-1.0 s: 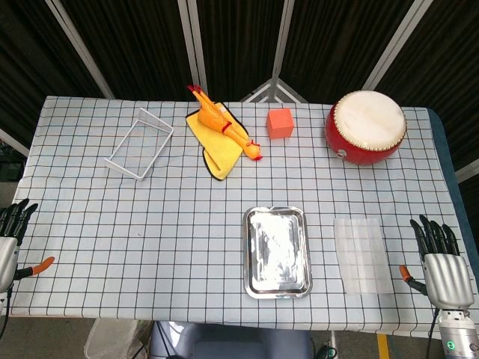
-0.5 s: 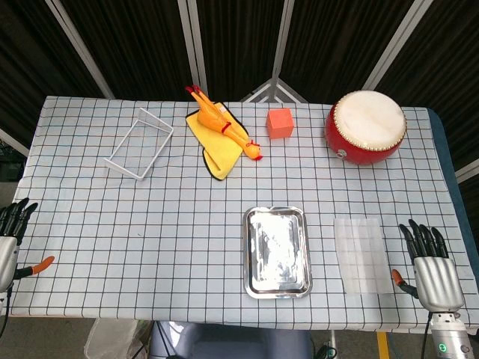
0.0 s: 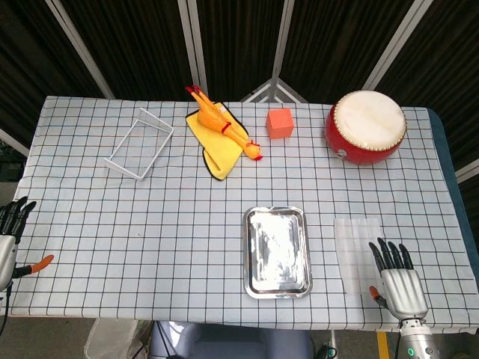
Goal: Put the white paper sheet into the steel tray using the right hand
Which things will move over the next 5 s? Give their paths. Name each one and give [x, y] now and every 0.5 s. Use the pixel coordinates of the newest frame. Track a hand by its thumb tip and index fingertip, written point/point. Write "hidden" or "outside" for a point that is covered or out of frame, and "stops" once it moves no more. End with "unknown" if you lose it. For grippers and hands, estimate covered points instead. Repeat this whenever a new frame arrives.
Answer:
white paper sheet: [363, 256] [363, 256] [362, 254] [361, 252] [356, 245] [352, 239] [327, 244] [279, 258] [285, 252] [285, 250] [278, 253]
right robot hand: [371, 287]/[370, 243] [385, 295]/[384, 252] [384, 292]/[383, 250] [382, 290]/[381, 249] [375, 281]/[371, 242] [367, 266]/[365, 252] [341, 254]/[338, 249] [294, 258]/[291, 254] [301, 268]/[298, 264] [296, 274]/[293, 269] [288, 277]/[284, 272]

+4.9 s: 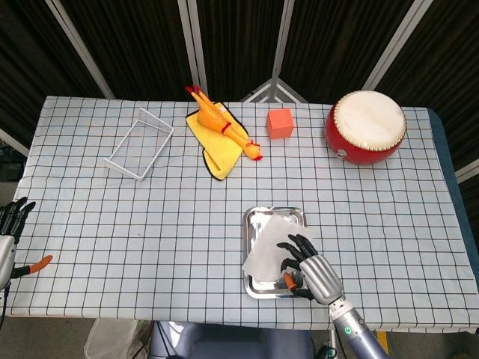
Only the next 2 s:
white paper sheet: [278, 250] [275, 266] [277, 253] stops
right robot hand: [286, 274]/[282, 270] [295, 285]/[290, 280] [302, 271]/[298, 266] [297, 283]/[288, 259] [345, 267]/[339, 229]

